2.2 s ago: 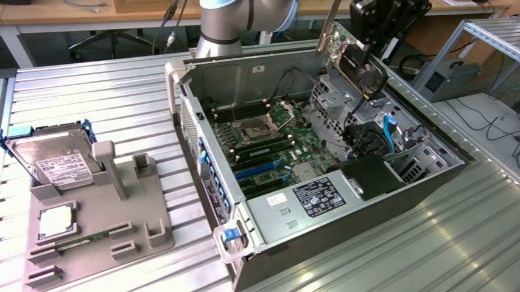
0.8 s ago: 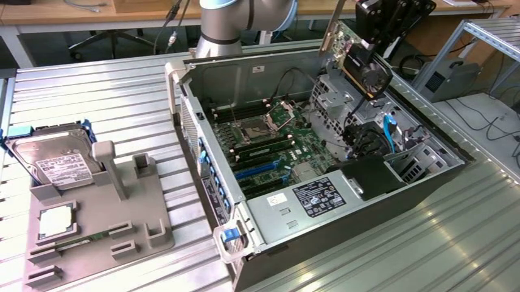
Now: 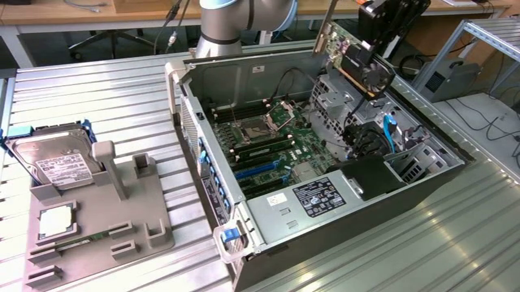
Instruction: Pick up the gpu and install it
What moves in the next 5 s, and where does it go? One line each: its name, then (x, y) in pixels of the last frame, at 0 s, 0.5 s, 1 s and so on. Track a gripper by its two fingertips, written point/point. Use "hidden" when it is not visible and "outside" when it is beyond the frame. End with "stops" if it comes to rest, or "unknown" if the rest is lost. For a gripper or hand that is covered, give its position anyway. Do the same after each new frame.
graphics card: (354, 60) (352, 60) (350, 60) (348, 61) (347, 61) (346, 62) (345, 63) (345, 64) stops

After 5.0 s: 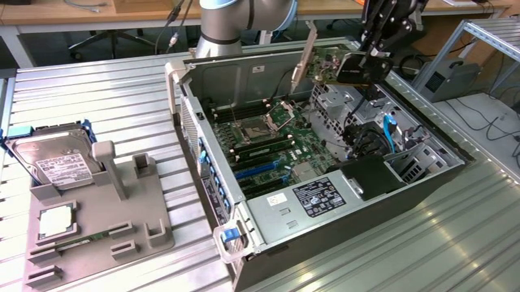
graphics card: (343, 67) (342, 67) (341, 68) (340, 68) (340, 69) (337, 67) (334, 66) (330, 65) (329, 67) (327, 72) (324, 78)
black two-finger gripper: (366, 67)/(363, 62) (367, 67)/(363, 63) (367, 68)/(363, 64) (368, 68)/(363, 65) (368, 69)/(363, 66) (365, 67)/(360, 64) (361, 65)/(356, 62) (357, 64)/(352, 60) (356, 65)/(351, 62) (353, 70)/(349, 66) (350, 76)/(345, 72)

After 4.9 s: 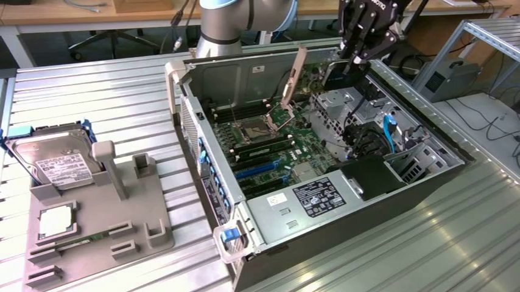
graphics card: (324, 77) (322, 83) (319, 89) (316, 94) (313, 99) (311, 103) (308, 107) (307, 109) (305, 110) (302, 111) (299, 113)
black two-finger gripper: (350, 75)/(345, 71) (347, 80)/(342, 77) (344, 86)/(339, 82) (341, 91)/(336, 88) (338, 96)/(333, 93) (336, 101)/(331, 97) (334, 104)/(329, 101) (332, 106)/(327, 103) (330, 108)/(325, 104) (327, 108)/(322, 105) (324, 109)/(319, 106)

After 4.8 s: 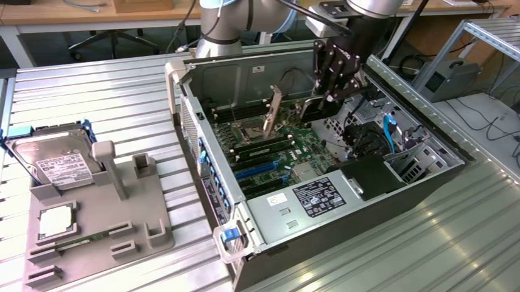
graphics card: (300, 112) (297, 114) (293, 116) (290, 117) (287, 119) (285, 122) (282, 125) (279, 129) (276, 133) (275, 135) (273, 137)
black two-finger gripper: (325, 109)/(320, 105) (321, 111)/(317, 107) (318, 112)/(313, 109) (314, 114)/(310, 111) (310, 116)/(306, 113) (308, 119)/(304, 115) (305, 122)/(301, 118) (302, 126)/(298, 122) (299, 129)/(295, 126) (297, 132)/(294, 129) (296, 134)/(292, 131)

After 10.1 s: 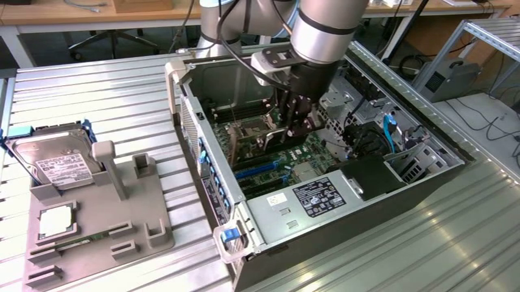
graphics card: (264, 144) (263, 145) (262, 146) (261, 148) (261, 150) (260, 151) (259, 152) (258, 154) (257, 156) stops
black two-finger gripper: (286, 142)/(283, 139) (285, 143)/(282, 140) (284, 144)/(281, 141) (283, 146)/(280, 143) (283, 148)/(279, 144) (282, 149)/(279, 145) (281, 150)/(278, 147) (280, 152)/(277, 148) (279, 153)/(275, 150) stops

